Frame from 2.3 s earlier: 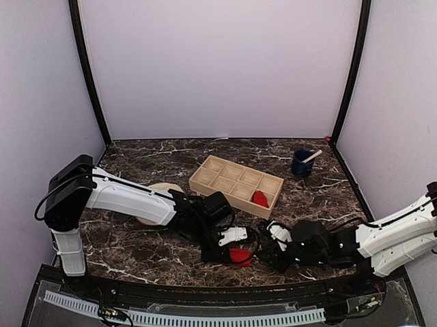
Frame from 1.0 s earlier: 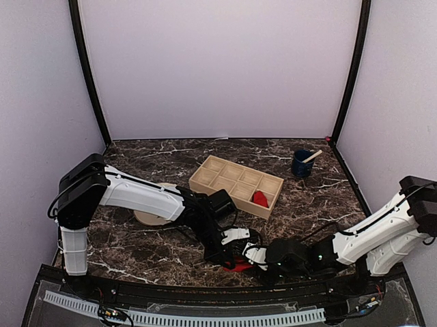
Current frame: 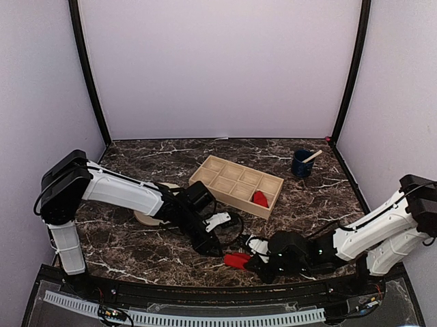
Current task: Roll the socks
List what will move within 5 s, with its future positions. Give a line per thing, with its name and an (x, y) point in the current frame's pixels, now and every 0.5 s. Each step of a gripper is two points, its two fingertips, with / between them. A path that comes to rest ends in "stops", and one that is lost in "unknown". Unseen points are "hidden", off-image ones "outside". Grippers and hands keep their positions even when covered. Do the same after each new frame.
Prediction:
red sock: (238, 260) (244, 258) (244, 260) (246, 264) (249, 267) hidden hidden hidden (245, 246) (235, 213) (239, 180)
robot's left gripper: (218, 248)/(221, 256) (218, 239)/(223, 249) (228, 242)/(232, 259) (236, 249)/(236, 268) (239, 254)/(238, 272) (243, 258)/(242, 269) (244, 263)/(244, 268) (245, 259)/(245, 263) (237, 246)/(237, 250) (224, 204)/(226, 207) (234, 170)/(236, 173)
robot's right gripper: (245, 265)/(246, 264) (249, 260)/(250, 259) (249, 263)/(250, 262) (249, 265)/(250, 265) (249, 266)/(250, 265) (249, 265)/(250, 265) (249, 266)/(251, 265) (253, 264)/(258, 262) (261, 250)/(268, 249) (266, 243)/(273, 242) (267, 240)/(275, 239)

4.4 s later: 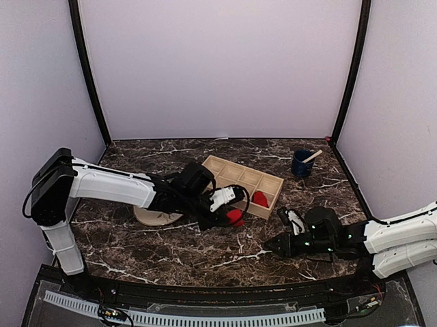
red sock: (234, 217) (239, 185) (244, 176) (250, 184) (252, 189) (248, 189) (247, 192) (241, 201) (236, 210) (237, 211) (235, 213)
wooden compartment tray: (236, 186) (236, 186) (236, 186) (236, 186) (236, 186) (236, 187) (234, 191) (233, 199) (233, 206) stops
red sock: (259, 200) (259, 200) (259, 200) (259, 200) (259, 200) (259, 200) (259, 204) (254, 213) (250, 222) stops
robot's left gripper: (227, 218)/(228, 221) (232, 172)/(234, 175) (235, 181)/(236, 184) (243, 184)/(243, 187) (244, 187)/(245, 190) (241, 191)/(242, 194) (239, 196)/(241, 198) (235, 205)/(236, 207) (231, 211)/(233, 214) (231, 213)/(234, 217) (228, 213)/(235, 221)
robot's right gripper: (265, 244)/(272, 243) (267, 240)/(274, 239) (268, 240)/(275, 239) (268, 238)/(275, 236) (269, 222)/(278, 220) (272, 201)/(282, 199) (268, 189)/(278, 187) (268, 188)/(278, 186) (266, 185)/(277, 183) (266, 189)/(277, 187) (265, 189)/(276, 187)

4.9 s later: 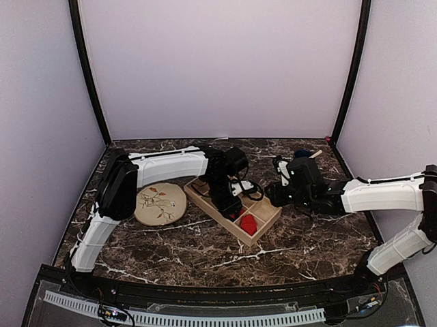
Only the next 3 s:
robot's left gripper: (228, 213)/(235, 221) (227, 211)/(236, 220) (230, 195)/(238, 202) (226, 210)/(228, 212) (226, 213)/(227, 215) (226, 213)/(228, 216) (224, 192)/(231, 199)

